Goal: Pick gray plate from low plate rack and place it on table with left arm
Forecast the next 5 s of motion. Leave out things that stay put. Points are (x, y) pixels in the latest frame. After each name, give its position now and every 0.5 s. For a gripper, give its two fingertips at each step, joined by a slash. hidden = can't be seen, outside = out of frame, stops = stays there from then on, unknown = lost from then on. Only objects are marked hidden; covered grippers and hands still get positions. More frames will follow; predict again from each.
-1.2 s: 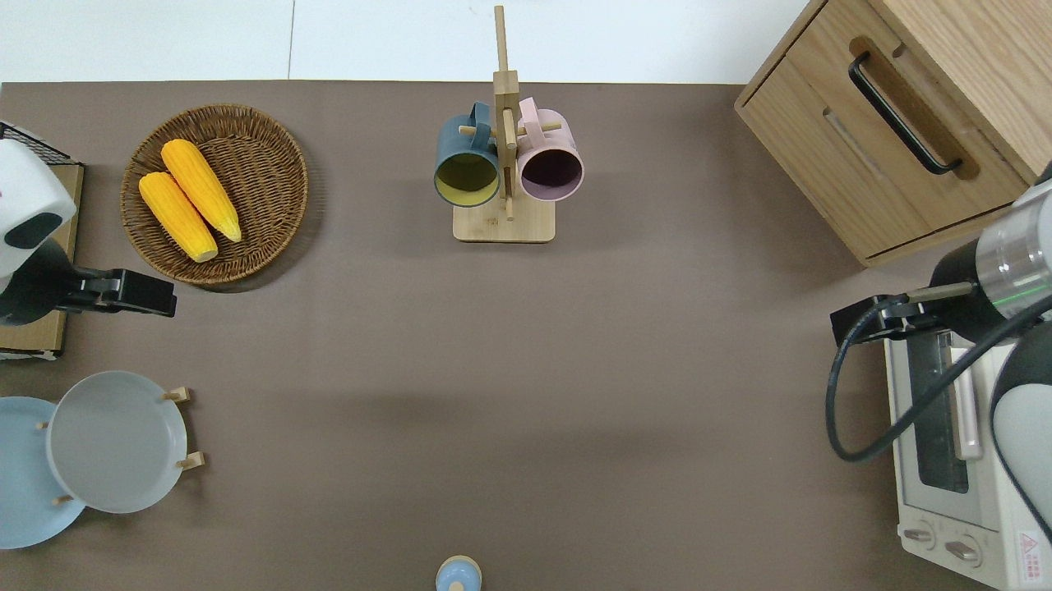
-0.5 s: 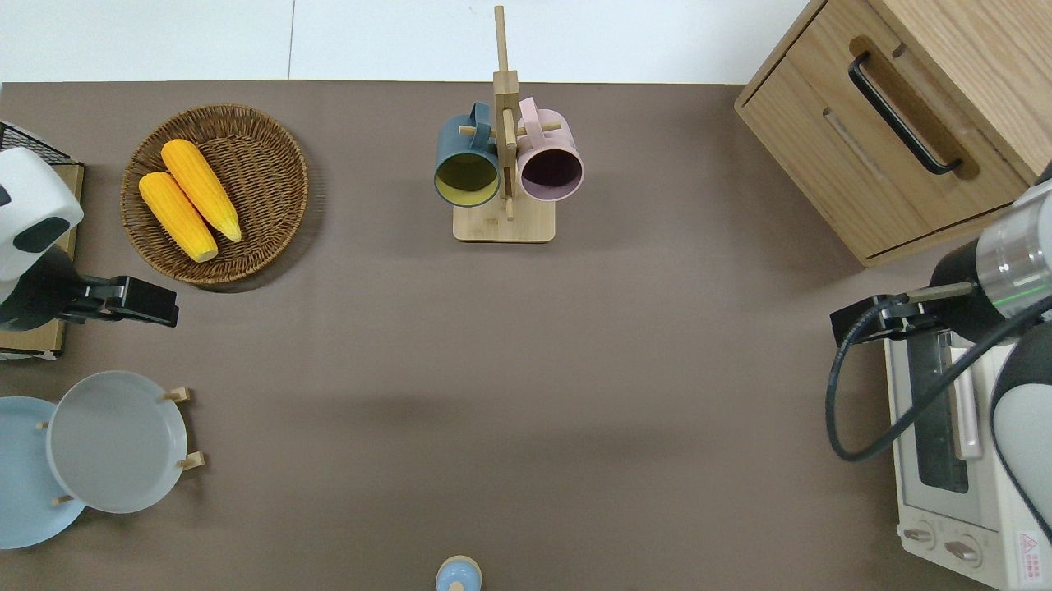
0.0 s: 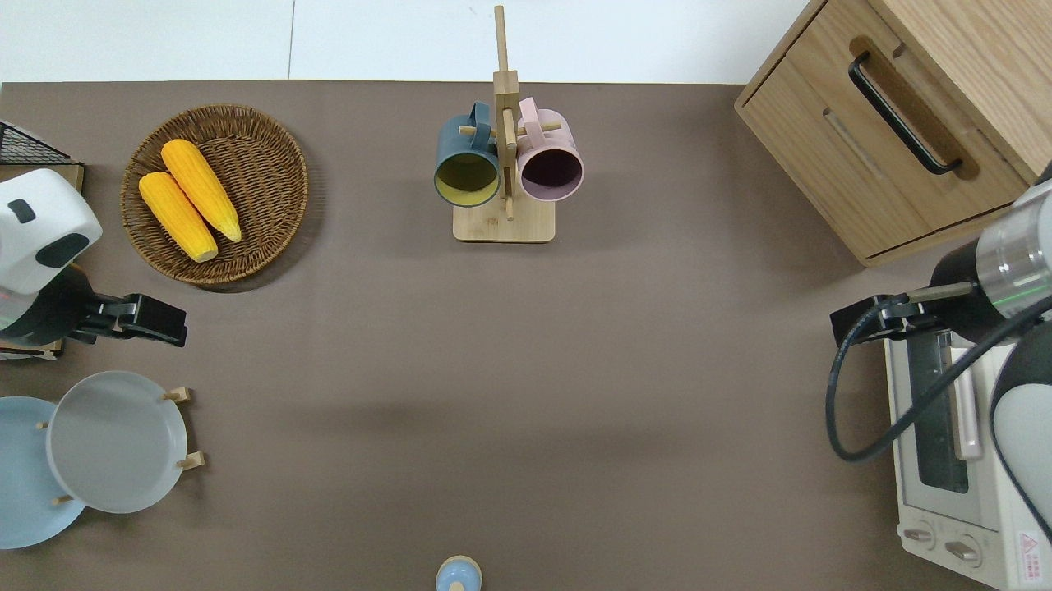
gray plate: (117, 442) (117, 442) (117, 442) (117, 442) (117, 442) (117, 442) (117, 442) (117, 442) (114, 442) (104, 439) (94, 435)
left gripper: (182, 325)/(184, 332) (190, 377)/(190, 380) (183, 420)/(184, 420) (130, 427)/(133, 427) (84, 436)/(88, 436) (89, 443)/(92, 444) (100, 438)/(95, 443) (90, 435)/(82, 445) (90, 434)/(86, 439) (72, 429)/(69, 435) (51, 424)/(48, 430)

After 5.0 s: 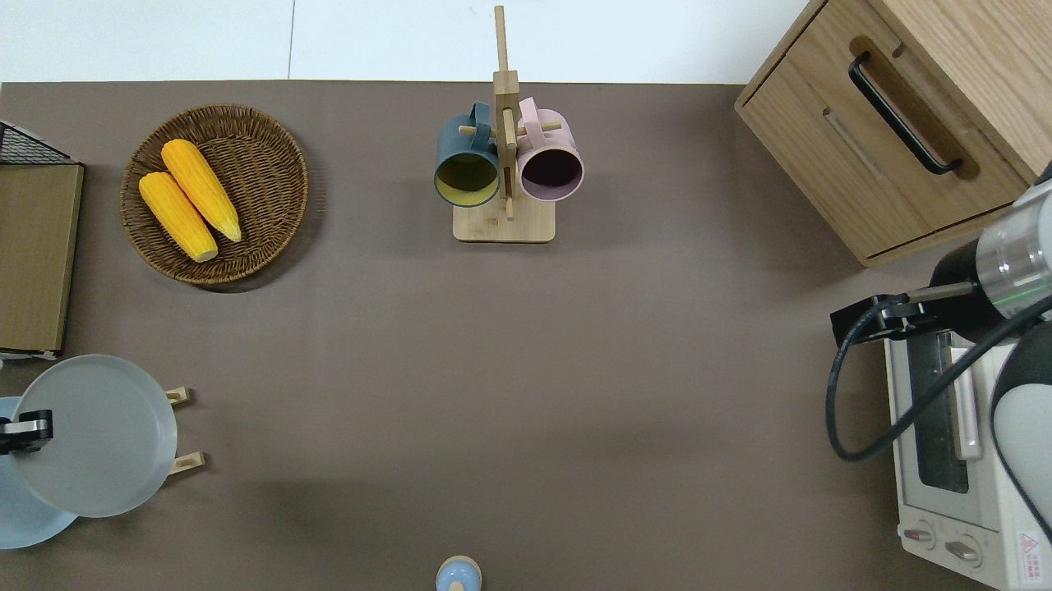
gray plate: (94, 435) (216, 424) (263, 425) (303, 427) (312, 431) (321, 435) (327, 436) stops
left gripper: (51, 424)/(48, 430) (170, 414)/(168, 419) (216, 417)/(214, 419) (256, 420)/(252, 421) (266, 424)/(263, 425) (277, 427)/(274, 429) (268, 420)/(265, 421) (248, 407)/(245, 407) (211, 387)/(209, 388) (177, 363)/(177, 366) (176, 353)/(178, 356)

